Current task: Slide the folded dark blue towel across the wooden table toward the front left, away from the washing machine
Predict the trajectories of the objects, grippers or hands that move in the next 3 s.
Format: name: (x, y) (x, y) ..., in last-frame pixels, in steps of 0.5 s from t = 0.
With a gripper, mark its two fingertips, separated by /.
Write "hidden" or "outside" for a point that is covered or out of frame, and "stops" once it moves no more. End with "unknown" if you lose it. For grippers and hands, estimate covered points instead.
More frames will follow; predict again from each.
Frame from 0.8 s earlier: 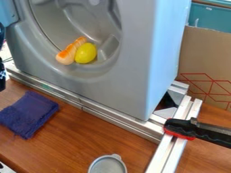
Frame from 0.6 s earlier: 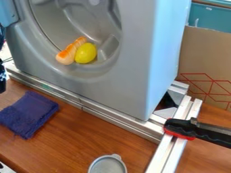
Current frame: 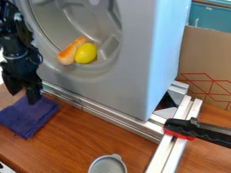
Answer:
folded dark blue towel: (27, 114) (27, 114) (27, 114) (24, 118) (17, 126) (10, 133) (10, 133)
black robot gripper: (13, 94)/(32, 104) (18, 102)/(35, 110) (18, 107)/(35, 115) (14, 114)/(32, 122) (6, 121)/(24, 130) (0, 122)/(15, 131) (0, 107)/(9, 115)

